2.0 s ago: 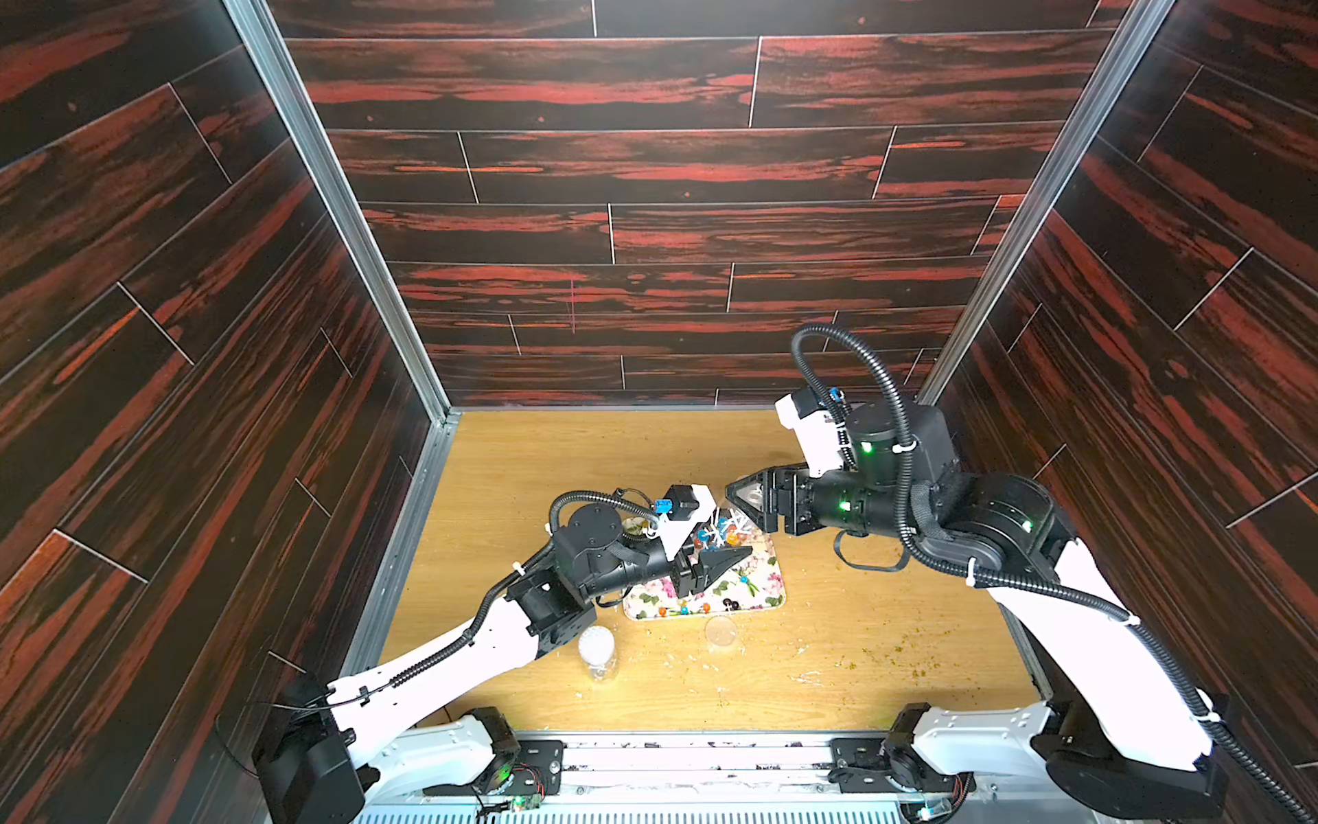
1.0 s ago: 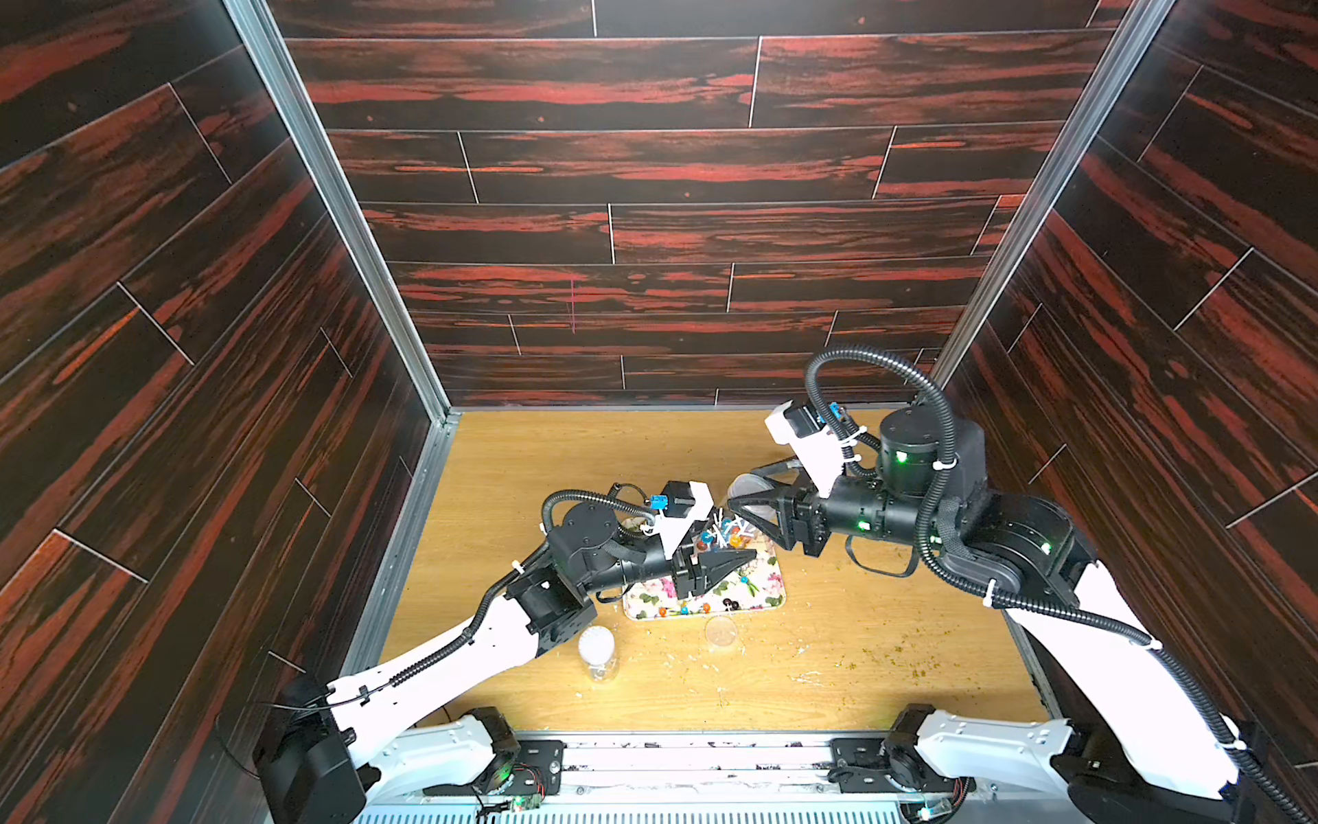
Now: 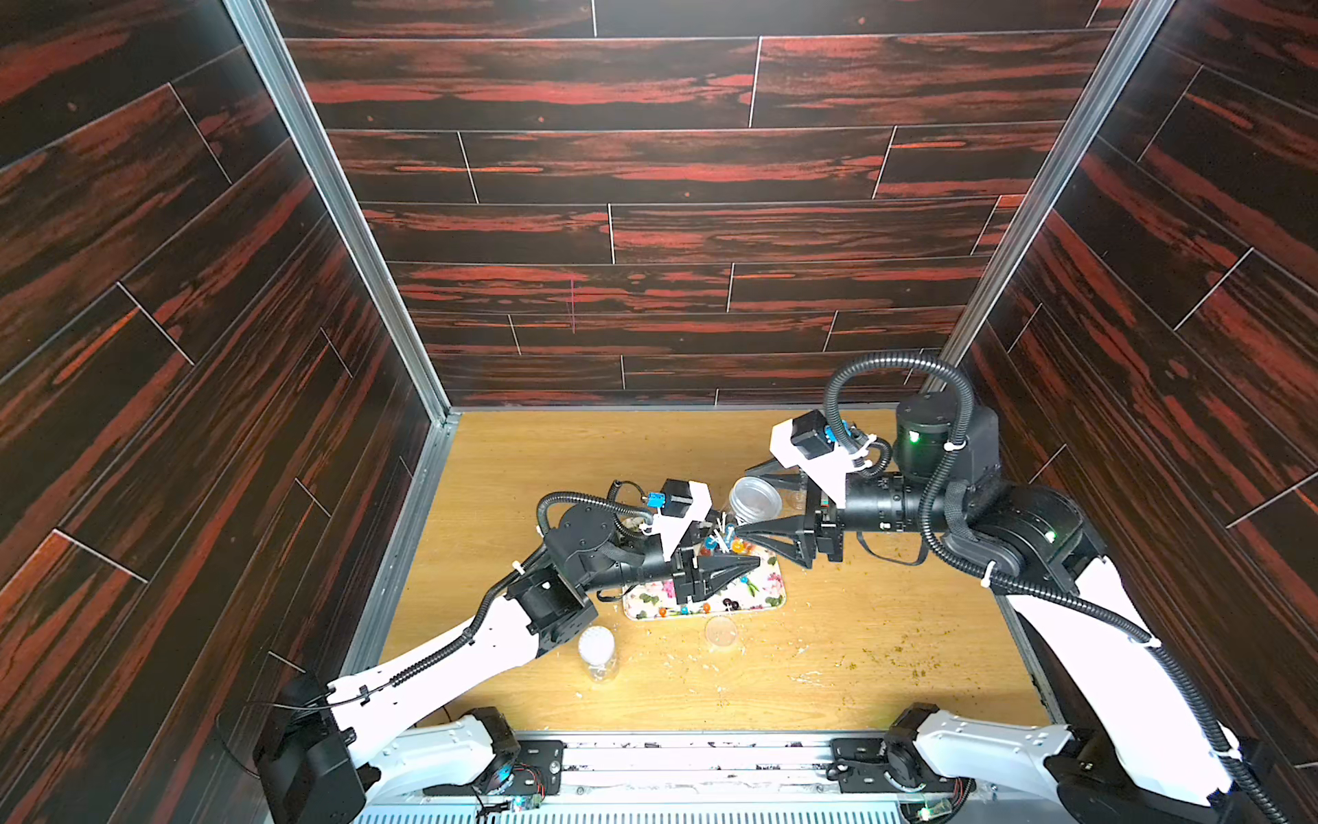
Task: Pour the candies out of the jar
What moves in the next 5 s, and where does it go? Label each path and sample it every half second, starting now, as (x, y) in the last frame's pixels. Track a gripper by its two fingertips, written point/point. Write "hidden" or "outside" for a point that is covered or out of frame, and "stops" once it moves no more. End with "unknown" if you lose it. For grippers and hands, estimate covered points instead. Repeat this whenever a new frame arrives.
robot's right gripper: (736, 531)/(745, 478) (745, 493)/(774, 437) (741, 477)/(783, 465) (729, 487)/(769, 479) (727, 492)/(761, 485) (723, 489)/(749, 475) (729, 500)/(741, 470) (736, 510)/(740, 474) (737, 515)/(743, 465) (748, 486)/(776, 437) (725, 475)/(775, 461)

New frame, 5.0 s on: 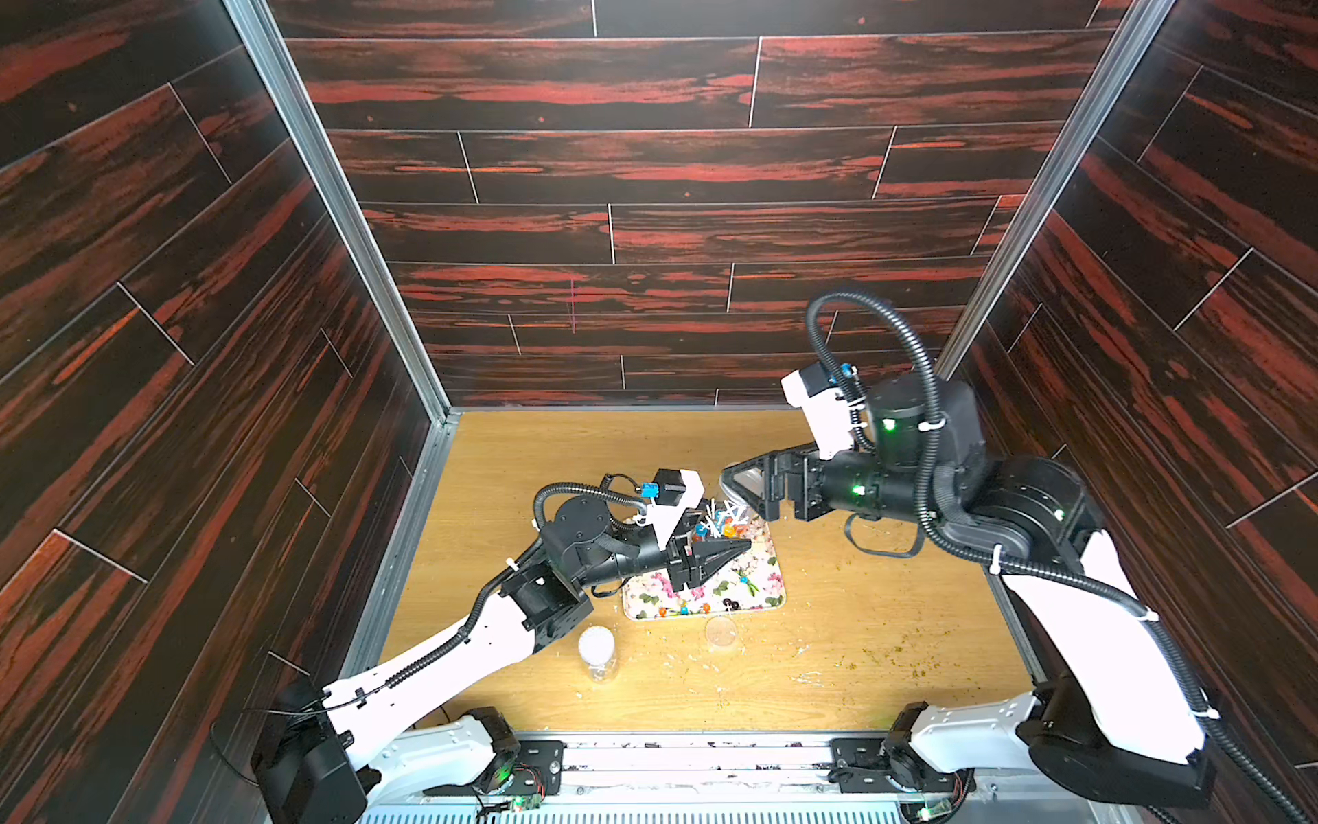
robot's right gripper: (725, 475)/(775, 461) (720, 477)/(758, 468) (715, 485)/(745, 476) (711, 497)/(738, 473) (725, 488)/(743, 452) (723, 483)/(746, 452) (719, 491)/(736, 471) (720, 502)/(733, 473) (733, 512)/(734, 474) (735, 512)/(732, 470) (738, 503)/(747, 439)

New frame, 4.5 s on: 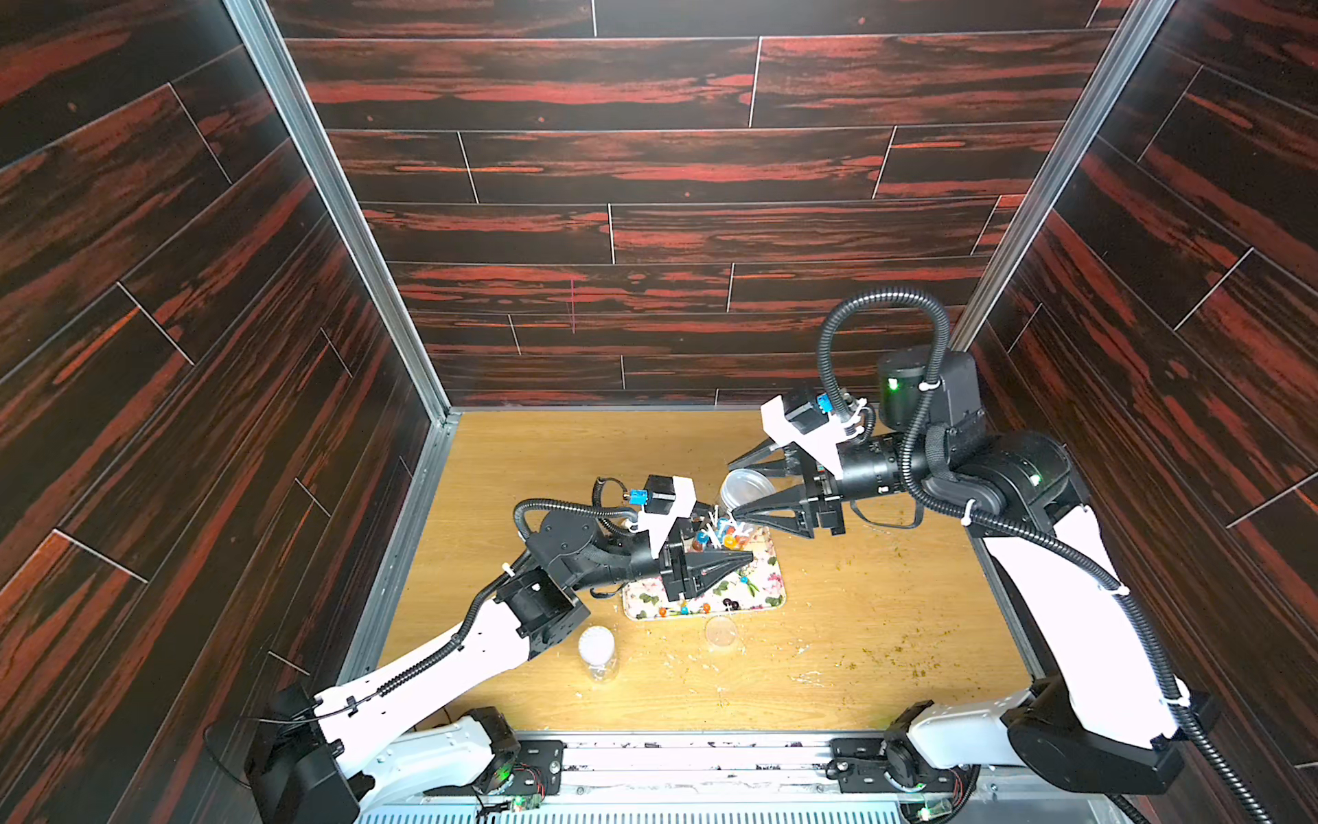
robot's right gripper: (735, 512)/(732, 470) (738, 503)/(747, 439) (743, 464)/(779, 450) (718, 485)/(761, 477) (716, 492)/(752, 485) (717, 493)/(745, 484) (716, 492)/(734, 472) (720, 503)/(730, 471) (726, 510)/(731, 473) (729, 516)/(731, 474) (729, 515)/(733, 461)

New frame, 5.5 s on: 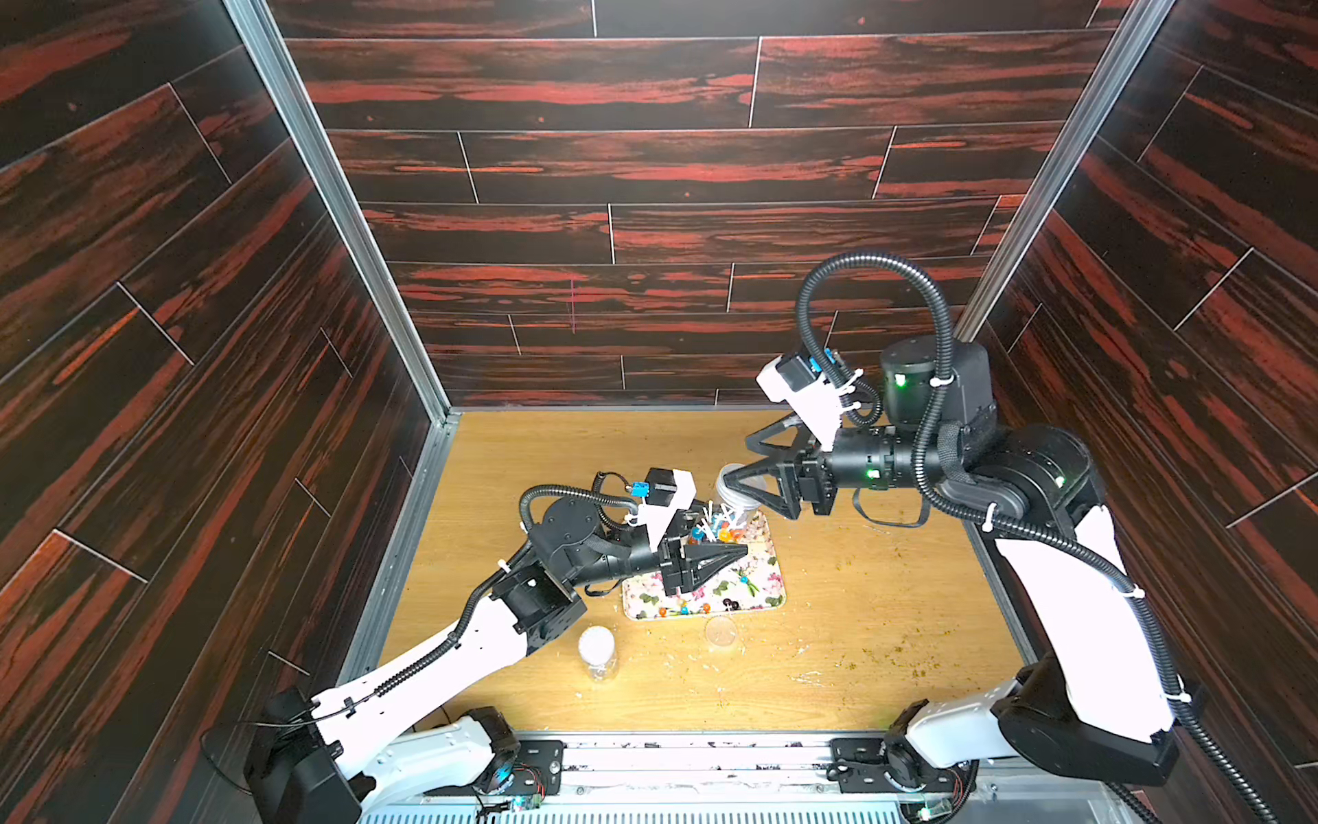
translucent round jar lid: (741, 486) (741, 488) (739, 488) (739, 487) (737, 486) (737, 486) (739, 490) (750, 488) (762, 480) (787, 510) (806, 543)
robot's right gripper: (726, 480)/(746, 445) (719, 483)/(755, 467) (715, 491)/(745, 479) (714, 490)/(742, 477) (715, 492)/(736, 467) (719, 501)/(731, 467) (723, 509)/(730, 472) (734, 514)/(735, 467) (743, 504)/(746, 458) (784, 524)/(800, 488) (789, 550)/(813, 538)

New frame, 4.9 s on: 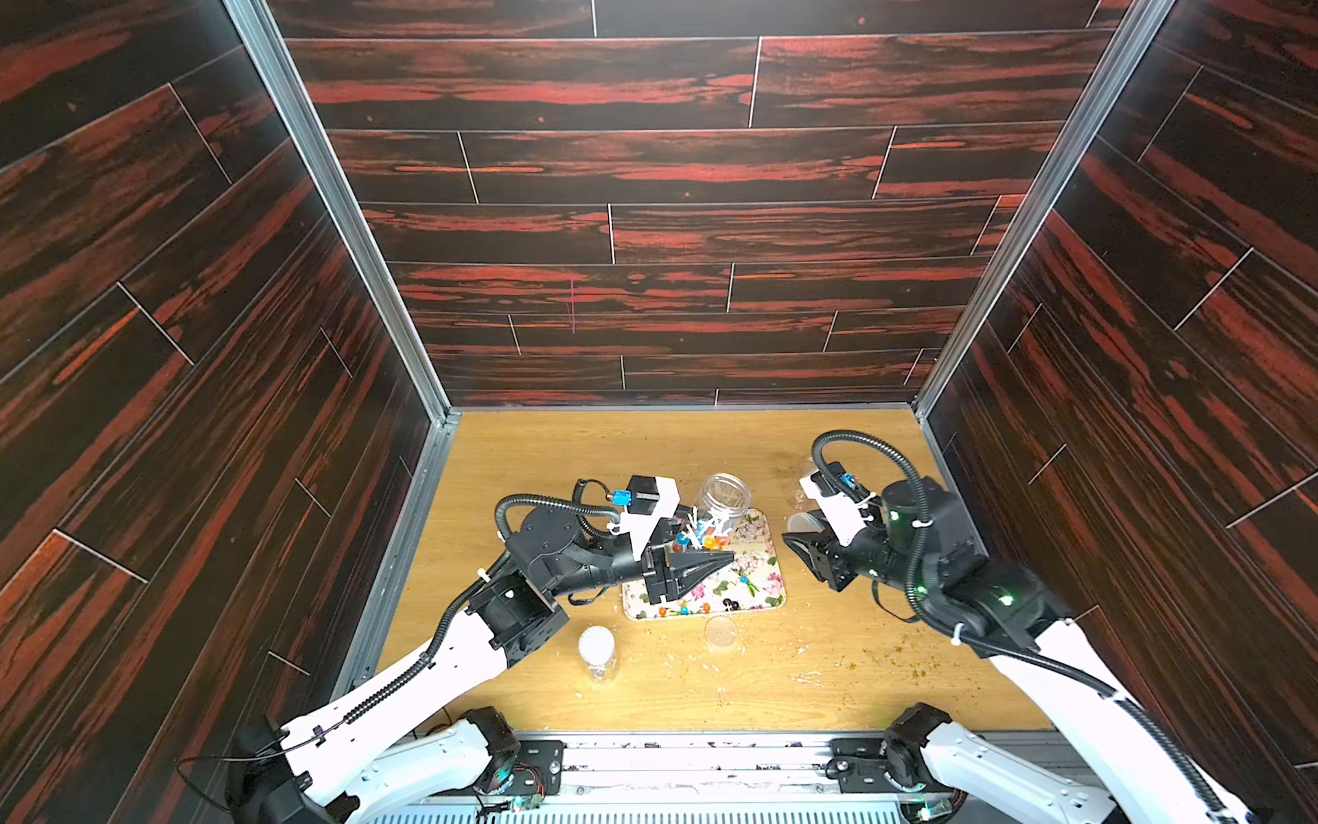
clear plastic jar: (711, 523) (706, 526) (704, 527) (706, 527) (708, 526) (707, 531) (702, 543) (698, 552) (695, 561) (692, 559) (688, 552)
translucent round jar lid: (805, 531) (810, 574) (808, 590) stops
colorful candies: (700, 540) (695, 543) (694, 544) (696, 544) (696, 542) (693, 546) (687, 554) stops
robot's left gripper: (720, 518)/(732, 555) (715, 520)/(727, 558) (713, 521)/(726, 559) (712, 521)/(726, 558) (712, 523)/(728, 556) (703, 533)/(720, 561) (693, 551)/(709, 575) (691, 571)/(706, 594) (678, 585)/(692, 607) (664, 576)/(678, 600) (652, 566)/(664, 591)
robot's right gripper: (785, 537)/(807, 518) (797, 570)/(822, 568) (795, 580)/(818, 584) (788, 578)/(820, 584) (800, 530)/(837, 538) (821, 527)/(862, 537) (833, 528)/(875, 538) (840, 533)/(884, 542) (841, 539)/(886, 548) (834, 551)/(877, 560) (832, 557)/(873, 566)

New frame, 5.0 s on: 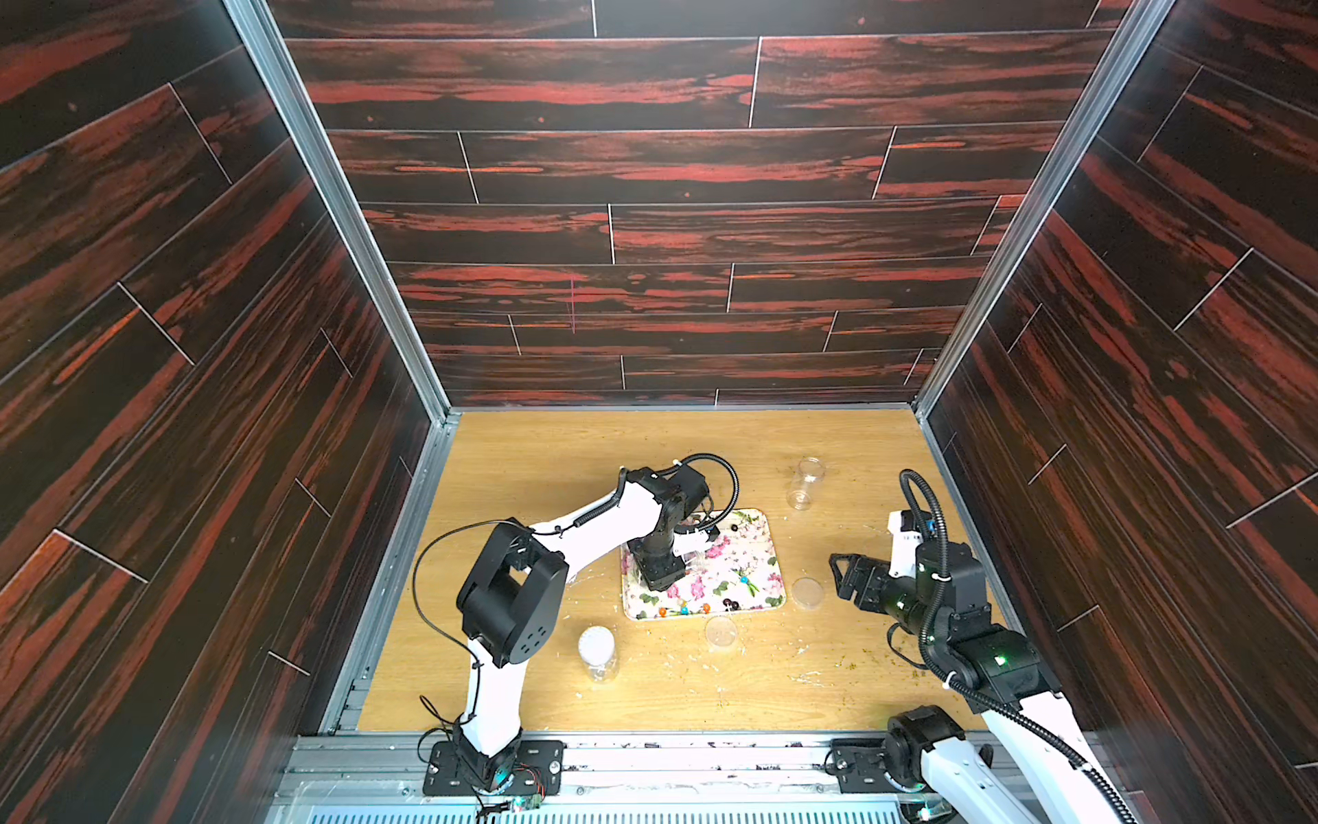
clear plastic jar: (688, 552) (704, 544) (713, 552) (713, 554) (708, 554) (706, 554) (703, 553) (702, 541) (697, 538) (713, 531) (725, 531)
colorful candies: (684, 556) (700, 550) (715, 567) (727, 577) stops
robot's left gripper: (651, 565)/(663, 591) (656, 554)/(663, 583) (659, 547)/(661, 577) (657, 545)/(658, 576) (652, 541)/(651, 572) (641, 539)/(639, 571) (644, 538)/(644, 570) (665, 522)/(678, 554) (683, 530)/(704, 559) (696, 526)/(716, 552) (705, 526)/(725, 552)
robot's right gripper: (832, 558)/(873, 567) (828, 564)/(869, 572) (824, 567)/(865, 576) (824, 566)/(864, 576) (824, 566)/(864, 576) (817, 571)/(857, 580) (812, 566)/(851, 571) (805, 535)/(834, 531) (790, 497)/(797, 496) (776, 510)/(783, 512) (766, 525)/(777, 538)

